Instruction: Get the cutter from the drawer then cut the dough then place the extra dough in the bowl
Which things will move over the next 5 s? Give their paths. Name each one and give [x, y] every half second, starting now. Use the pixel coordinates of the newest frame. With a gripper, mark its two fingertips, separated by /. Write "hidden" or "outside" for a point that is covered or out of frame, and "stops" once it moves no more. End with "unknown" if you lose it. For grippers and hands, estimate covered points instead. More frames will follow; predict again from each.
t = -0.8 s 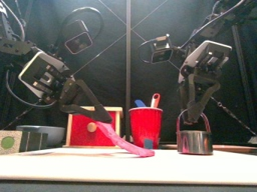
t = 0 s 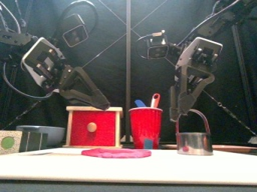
pink dough ring: [116, 153] [116, 153] [116, 153] [116, 153] [111, 126] [106, 99] [92, 91] [70, 96] [51, 104] hidden hidden
left gripper: [106, 109]/[109, 106] [110, 135]/[114, 133] [108, 148]/[118, 145] [110, 152]/[116, 150] [106, 120]/[111, 118] [102, 89]/[105, 86] [88, 79]/[91, 77] [69, 84]/[71, 83] [52, 92]/[54, 90] [50, 102]/[53, 96] [56, 93]/[60, 88]
right gripper: [183, 115]/[173, 121] [177, 113]/[170, 120] [180, 119]/[172, 125] [180, 119]/[172, 125] [180, 119]/[172, 125] [181, 120]/[173, 126] [183, 121]/[175, 127] [187, 124]/[178, 129] [190, 126]/[181, 131] [190, 126]/[181, 131] [173, 120]/[168, 122]

